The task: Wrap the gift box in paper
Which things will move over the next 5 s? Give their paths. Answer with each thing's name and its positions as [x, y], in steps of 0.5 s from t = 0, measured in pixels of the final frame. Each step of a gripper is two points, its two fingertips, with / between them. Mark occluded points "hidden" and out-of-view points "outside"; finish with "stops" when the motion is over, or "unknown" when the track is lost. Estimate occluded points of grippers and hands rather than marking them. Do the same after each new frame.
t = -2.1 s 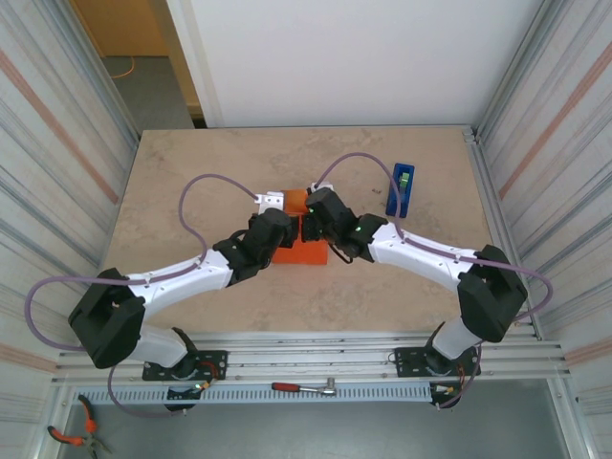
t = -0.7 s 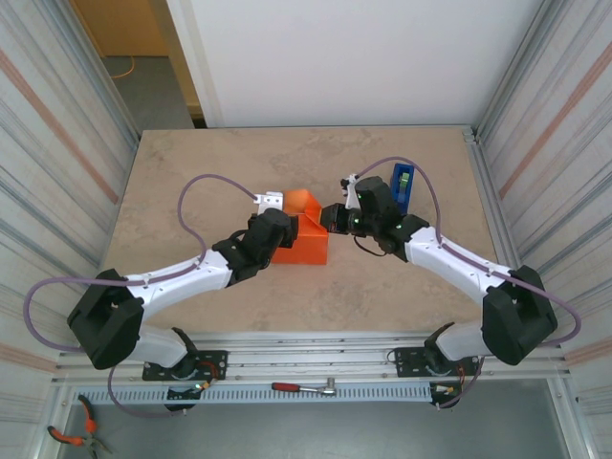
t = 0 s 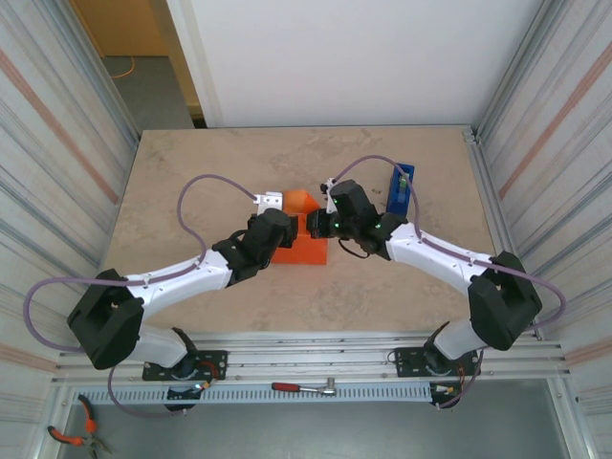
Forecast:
robot's left gripper: [270, 216]/[291, 218] [270, 216]/[291, 218] [270, 216]/[291, 218] [270, 216]/[291, 218] [270, 216]/[291, 218] [270, 217]/[290, 219] [255, 184]/[278, 184] [283, 170]/[300, 178] [294, 180]/[307, 190] [296, 191]/[306, 200] [299, 197]/[302, 200]
robot's right gripper: [307, 221]/[307, 221] [302, 225]/[302, 224] [312, 206]/[312, 206] [319, 212]/[319, 212] [311, 214]/[311, 214] [306, 218]/[306, 218] [303, 221]/[304, 221] stops

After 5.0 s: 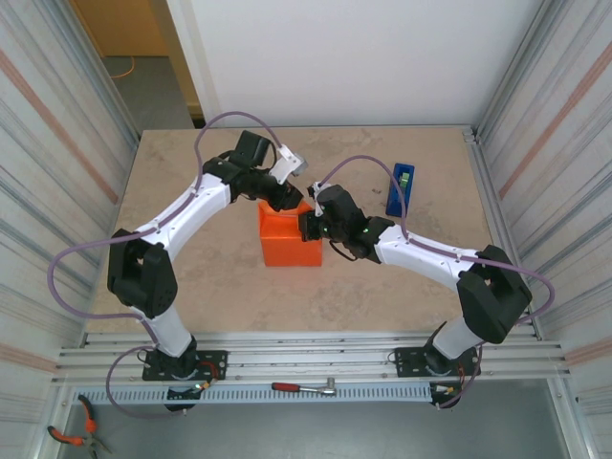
robot's left gripper: [299, 197]/[302, 200] [301, 197]/[306, 202] [306, 199]/[307, 200] [305, 195]/[312, 201] [245, 167]/[258, 168] [248, 213]/[249, 212] [261, 212]/[262, 212] [265, 216]/[266, 216] [271, 220]/[272, 220] stops

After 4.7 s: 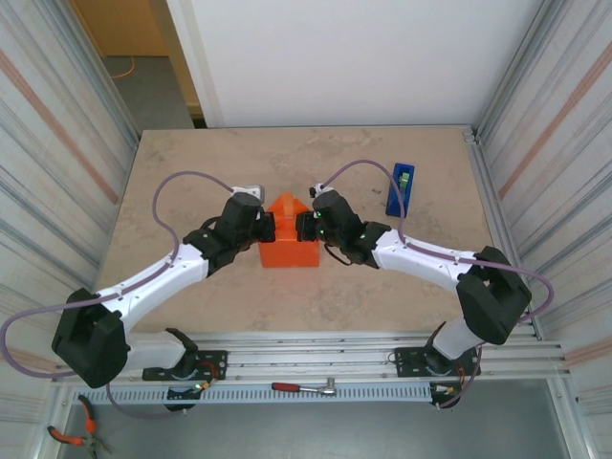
robot's left gripper: [271, 220]/[272, 220] [273, 221]/[274, 221] [274, 222]/[279, 222] [274, 222]/[287, 222] [278, 223]/[290, 223] [279, 223]/[292, 222] [280, 222]/[294, 223] [281, 222]/[295, 223] [281, 223]/[296, 224] [283, 226]/[303, 226] [284, 226]/[303, 225]
robot's right gripper: [298, 220]/[299, 220] [298, 221]/[299, 221] [298, 221]/[299, 221] [298, 222]/[299, 222] [305, 223]/[305, 223] [304, 225]/[305, 225] [304, 225]/[305, 225] [310, 223]/[311, 223] stops

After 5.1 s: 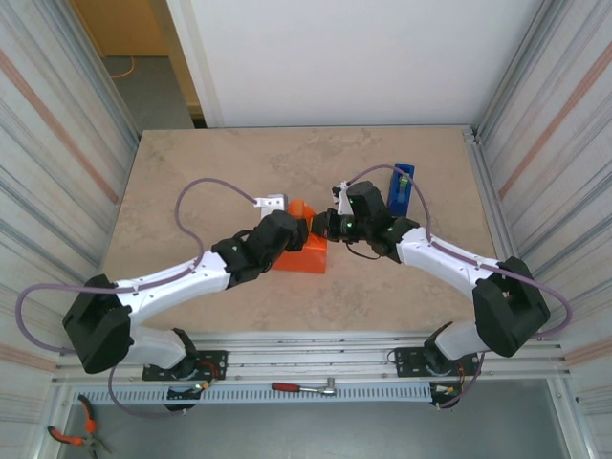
robot's left gripper: [284, 225]/[302, 224] [284, 225]/[302, 226] [284, 226]/[302, 227] [284, 227]/[302, 228] [284, 227]/[302, 228] [285, 228]/[302, 229] [284, 228]/[301, 229] [284, 228]/[302, 229] [279, 217]/[297, 217] [271, 196]/[282, 194] [297, 197]/[300, 197]
robot's right gripper: [309, 226]/[310, 226] [311, 224]/[311, 225] [331, 210]/[334, 211] [323, 191]/[324, 191] [296, 213]/[296, 213] [299, 217]/[300, 217] [306, 220]/[307, 220] stops

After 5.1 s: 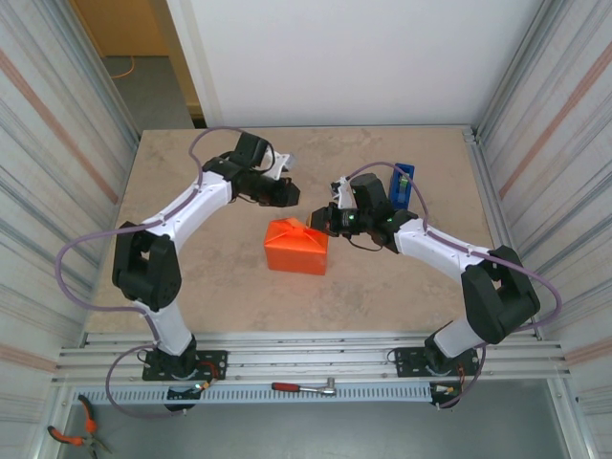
robot's left gripper: [297, 200]/[300, 201] [297, 217]/[297, 217] [297, 225]/[298, 225] [297, 228]/[297, 228] [295, 234]/[296, 234] [291, 235]/[291, 235] [289, 237]/[289, 237] [289, 237]/[289, 237] [289, 237]/[289, 237] [286, 218]/[286, 218] [289, 231]/[289, 231]
robot's right gripper: [308, 224]/[308, 224] [307, 224]/[308, 224] [308, 224]/[308, 224] [308, 224]/[308, 224] [307, 224]/[308, 225] [307, 224]/[307, 225] [308, 222]/[308, 222] [301, 225]/[302, 225] [300, 239]/[300, 239] stops

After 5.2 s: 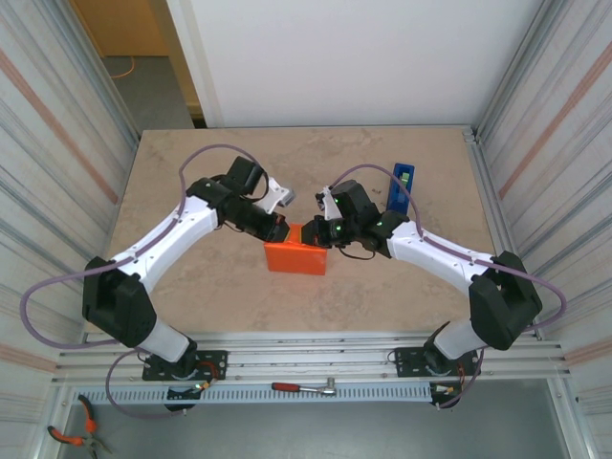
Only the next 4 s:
robot's right gripper: [300, 238]/[300, 238] [303, 237]/[303, 238] [314, 260]/[315, 260] [321, 263]/[321, 263] [320, 250]/[321, 251] [343, 244]/[360, 248] [372, 219]/[406, 227] [413, 193]/[437, 213] [414, 182]/[420, 193]

